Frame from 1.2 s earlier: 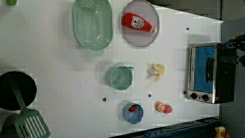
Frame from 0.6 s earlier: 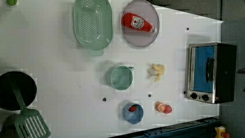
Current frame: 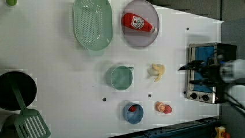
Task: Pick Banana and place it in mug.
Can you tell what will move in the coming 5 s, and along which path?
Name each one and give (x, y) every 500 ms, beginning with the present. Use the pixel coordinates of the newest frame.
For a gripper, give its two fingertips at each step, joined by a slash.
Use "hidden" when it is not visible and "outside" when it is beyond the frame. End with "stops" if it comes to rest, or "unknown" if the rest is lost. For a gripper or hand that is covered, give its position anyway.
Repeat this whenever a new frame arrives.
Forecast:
peeled toy banana: (157, 72) (157, 72) (157, 72) (161, 70) (165, 69) (206, 62) (203, 66) (161, 79) (143, 80) (131, 84) (122, 82)
black robot gripper: (178, 70)/(189, 82) (163, 70)/(174, 78) (154, 69)/(165, 75) (157, 69)/(165, 74) (160, 69)/(165, 72) (199, 63)/(203, 66) (195, 68)/(199, 70) (152, 83)/(156, 85) (134, 82)/(138, 85) (123, 86)/(127, 88) (124, 79)/(133, 83)

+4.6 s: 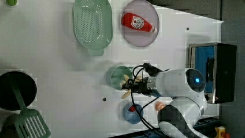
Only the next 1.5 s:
peeled toy banana: (130, 85) (121, 81) (119, 80) (119, 80)
black robot gripper: (122, 87)/(126, 88) (125, 78)/(134, 82) (162, 57)/(174, 70) (213, 61)/(224, 79)

